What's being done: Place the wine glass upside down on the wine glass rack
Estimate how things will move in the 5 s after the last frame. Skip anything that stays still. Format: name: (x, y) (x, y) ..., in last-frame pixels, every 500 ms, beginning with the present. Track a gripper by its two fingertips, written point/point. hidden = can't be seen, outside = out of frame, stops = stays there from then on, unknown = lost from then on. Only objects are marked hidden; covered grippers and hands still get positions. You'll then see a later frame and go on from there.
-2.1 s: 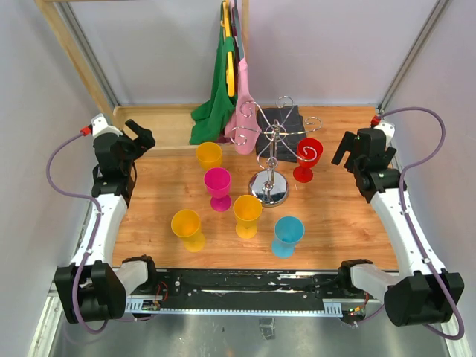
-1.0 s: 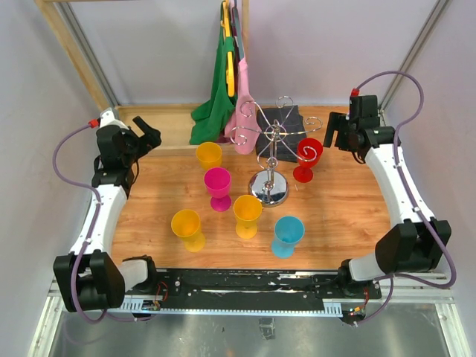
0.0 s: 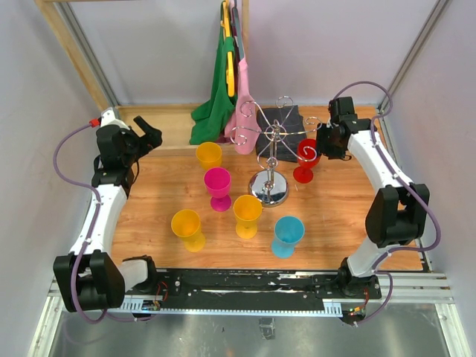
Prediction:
red wine glass: (308, 158) (317, 155) (328, 150) (365, 103) (323, 59) (292, 57) (282, 64) (269, 73) (260, 74) (244, 68) (213, 51)
robot's left gripper: (138, 143)/(159, 131) (138, 143)/(159, 131) (138, 136)/(159, 124) (143, 114)/(164, 103) (158, 87)/(171, 78) (184, 75)/(183, 66) (216, 71)/(202, 62) (218, 73)/(197, 68) (214, 73)/(213, 73) (206, 66)/(206, 66) (182, 51)/(182, 51)
robot's right gripper: (317, 156)/(329, 158) (323, 158)/(323, 158) (342, 149)/(343, 149) (382, 106)/(383, 107) (340, 59)/(341, 59) (303, 52)/(303, 52) (286, 59)/(285, 58) (272, 65)/(272, 65) (266, 66)/(266, 65) (269, 72)/(261, 69) (302, 71)/(294, 68)

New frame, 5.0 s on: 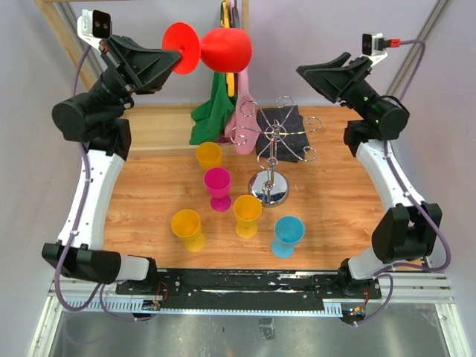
red wine glass: (210, 49) (193, 70) (195, 105) (211, 119) (225, 123) (234, 123) (244, 122) (250, 121) (251, 117) (244, 113) (238, 115)
robot's left gripper: (180, 51)/(180, 51) (185, 67)/(185, 67) (193, 99)/(193, 99) (214, 114)/(214, 114) (227, 114)/(227, 114) (237, 115)/(237, 115) (247, 115)/(247, 115) (252, 112)/(252, 112) (252, 106)/(252, 106) (244, 102)/(244, 102) (238, 102)/(238, 102)
robot's right gripper: (305, 71)/(298, 68) (315, 89)/(316, 81) (311, 94)/(313, 88) (311, 98)/(313, 92) (310, 103)/(313, 97) (310, 106)/(314, 100) stops

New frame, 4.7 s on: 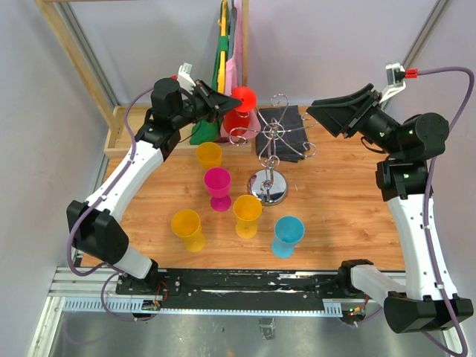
red wine glass: (239, 112) (237, 117) (236, 124) (242, 129) stops
yellow wine glass: (210, 159) (210, 159) (210, 159) (210, 159) (210, 159) (210, 159) (209, 159) (207, 157) (187, 132) (168, 95) (200, 76)
robot's left gripper: (239, 101)/(239, 101) (237, 107)/(237, 107) (236, 111)/(237, 110) (228, 119)/(232, 113) (197, 119)/(205, 112) (182, 143)/(196, 138) (189, 151)/(201, 149) (195, 151)/(195, 151) (173, 131)/(173, 131) (142, 101)/(142, 101) (187, 66)/(187, 66)

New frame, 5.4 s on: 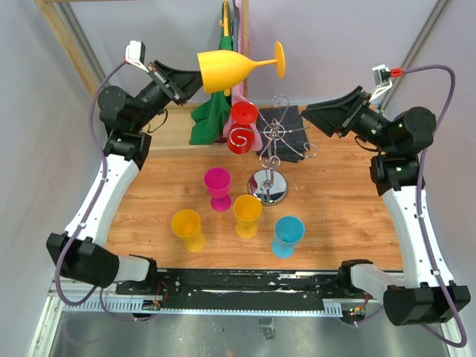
yellow wine glass: (235, 68) (214, 74) (210, 73) (213, 70) (218, 68) (234, 56) (295, 36) (309, 50) (293, 68) (273, 82) (265, 98)
robot's left gripper: (210, 72)/(210, 72) (203, 75)/(203, 75) (202, 73)/(202, 73) (201, 72)/(201, 72) (203, 72)/(201, 72) (207, 75)/(191, 71) (198, 84)/(184, 79) (197, 89)/(184, 86) (197, 92)/(187, 90) stops
robot's right gripper: (303, 110)/(307, 106) (301, 73)/(295, 72) (273, 72)/(261, 71) (260, 74)/(251, 73) (252, 77)/(251, 77) (260, 75)/(260, 75) (325, 52)/(324, 52) (316, 55)/(316, 56) (295, 73)/(295, 73) (274, 83)/(274, 83) (267, 99)/(267, 100)

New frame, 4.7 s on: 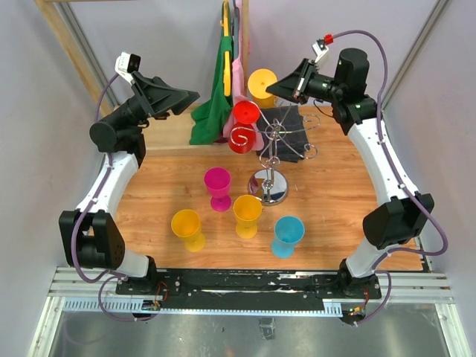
yellow wine glass: (263, 89) (267, 104) (270, 109) (280, 111) (286, 106) (286, 103) (282, 103) (283, 109) (278, 114) (277, 118) (277, 118)
robot's right gripper: (268, 90)/(268, 90) (267, 101)/(267, 101) (271, 105)/(272, 106) (282, 106)/(282, 106) (289, 101)/(289, 101) (287, 96)/(287, 97) (282, 94)/(283, 95) (284, 92)/(286, 94) (284, 88)/(289, 93) (286, 87)/(292, 93) (302, 77)/(309, 83)

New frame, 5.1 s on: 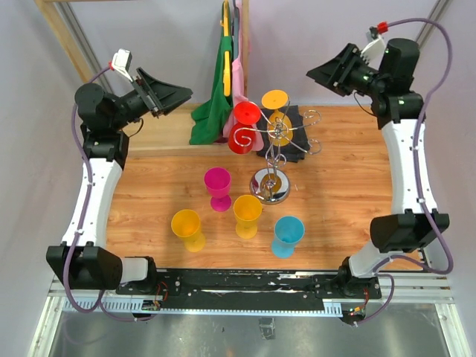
magenta wine glass: (218, 188) (218, 188) (218, 188) (218, 188) (216, 188) (199, 158) (169, 109) (198, 76) (228, 66) (219, 72) (200, 80)
robot's left gripper: (189, 95)/(191, 90) (194, 148)/(207, 143) (195, 171)/(211, 170) (201, 178)/(210, 178) (203, 179)/(203, 179) (186, 155)/(186, 155) (148, 108)/(148, 108) (162, 70)/(162, 70) (211, 70)/(211, 70) (200, 67)/(200, 67) (192, 76)/(192, 76)
robot's right gripper: (308, 74)/(315, 79) (318, 82)/(326, 86) (318, 90)/(326, 94) (319, 90)/(327, 94) (318, 91)/(326, 95) (319, 93)/(327, 98) (320, 93)/(328, 97) (321, 91)/(328, 95) (320, 91)/(327, 94) (317, 73)/(318, 74) (295, 59)/(286, 62)

